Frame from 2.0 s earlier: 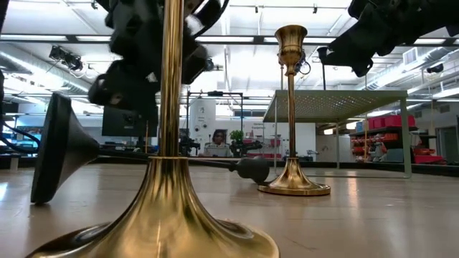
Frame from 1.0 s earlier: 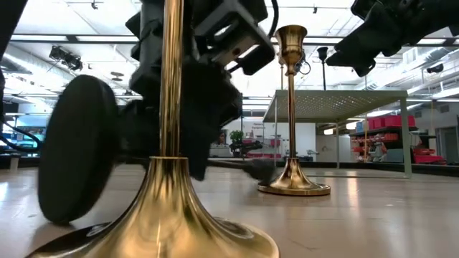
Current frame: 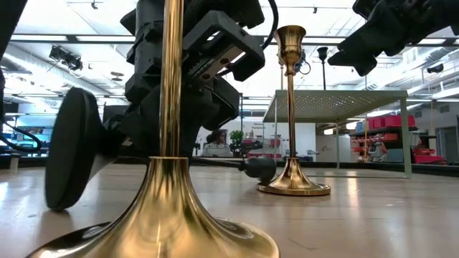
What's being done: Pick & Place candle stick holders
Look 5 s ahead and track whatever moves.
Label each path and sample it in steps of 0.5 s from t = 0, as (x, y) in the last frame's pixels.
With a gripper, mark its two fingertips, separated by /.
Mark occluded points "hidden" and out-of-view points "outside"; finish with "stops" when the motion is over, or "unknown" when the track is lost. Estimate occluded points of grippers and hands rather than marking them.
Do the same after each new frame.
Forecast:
black candlestick holder: (150, 156) (159, 90) (203, 32) (245, 11) (254, 7) (258, 4) (260, 9) (261, 15) (266, 18) (289, 21) (319, 29)
robot's left gripper: (170, 193)/(171, 193) (173, 114)/(173, 114) (218, 50)/(218, 50) (271, 9)/(271, 9) outside outside outside outside outside outside outside
robot's right gripper: (336, 52)/(329, 63) (335, 50)/(328, 61) (329, 33)/(322, 46) outside/(314, 11) outside outside outside outside outside outside outside

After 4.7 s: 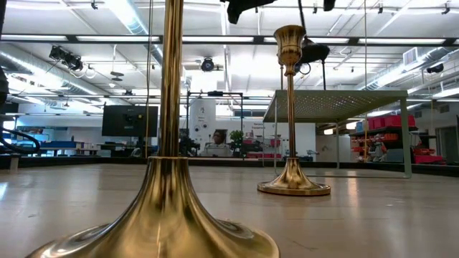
black candlestick holder: (303, 22) (331, 34) (342, 42) (347, 51) (344, 59) (342, 64) stops
robot's left gripper: outside outside outside outside outside outside outside outside outside (276, 5)/outside (259, 13)/(260, 2)
robot's right gripper: outside outside (335, 17)/(335, 17) (338, 30)/(338, 30) (334, 44)/(334, 44) (333, 49)/(333, 49) (331, 49)/(334, 52) (330, 51)/(335, 56) (332, 51)/(337, 57) (339, 49)/(343, 56) (346, 38)/(346, 48)

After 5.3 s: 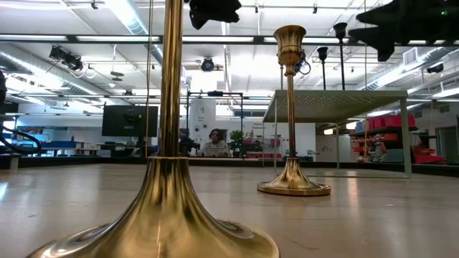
gold candlestick holder: (292, 113) (292, 113) (292, 113) (292, 113) (292, 113) (292, 113) (293, 113) (286, 79) (270, 48) (262, 35) (273, 46)
robot's left gripper: (238, 21)/(238, 10) (228, 17)/(227, 4) (238, 56)/(235, 42) (270, 106)/(271, 98) (291, 93)/(294, 83) (299, 100)/(303, 91) (301, 97)/(301, 96) (299, 76)/(299, 75) (267, 22)/(267, 21) (265, 14)/(265, 14) (273, 42)/(273, 41)
robot's right gripper: (355, 20)/(349, 33) outside outside outside outside outside outside outside outside outside outside

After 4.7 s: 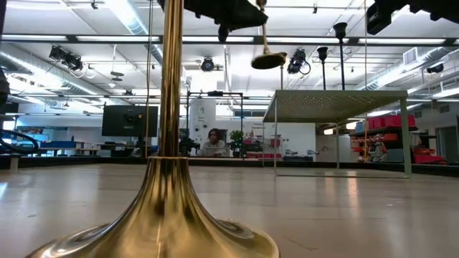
gold candlestick holder: (265, 31) (277, 56) (283, 69) (286, 74) stops
robot's left gripper: (267, 21)/(268, 20) (279, 51)/(279, 51) (288, 66)/(289, 66) (288, 67)/(288, 67) (291, 73)/(291, 72) (292, 71)/(294, 69) (291, 73)/(296, 68) (287, 74)/(292, 69) (261, 66)/(265, 60) (224, 64)/(221, 53) (165, 66)/(153, 51)
robot's right gripper: outside outside outside outside outside outside outside outside outside outside outside/(351, 0)

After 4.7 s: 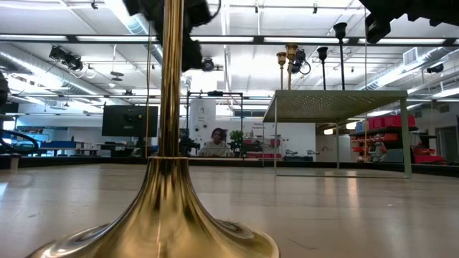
robot's left gripper: (202, 68)/(196, 55) (134, 61)/(116, 44) (49, 67)/(12, 47) outside outside outside outside outside outside outside outside
robot's right gripper: outside outside/(349, 2) outside/(345, 9) outside/(342, 14) outside/(343, 8) stops

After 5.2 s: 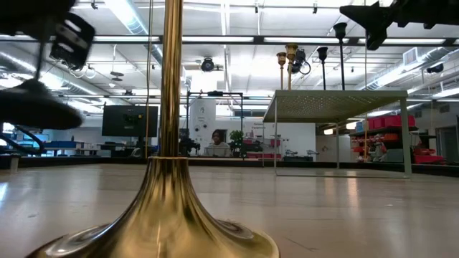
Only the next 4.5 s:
black candlestick holder: (39, 59) (143, 41) (206, 33) (264, 26) (296, 23) (316, 23) (326, 26) (325, 33) (322, 38) (326, 37)
robot's left gripper: outside (168, 5)/(168, 5) outside outside outside outside outside stops
robot's right gripper: outside/(341, 11) outside/(338, 14) outside/(338, 14) outside/(339, 15) (349, 0)/(338, 19) (333, 12)/(327, 27) (319, 15)/(315, 30) (317, 22)/(317, 23) (316, 24)/(316, 24) (322, 23)/(322, 23)

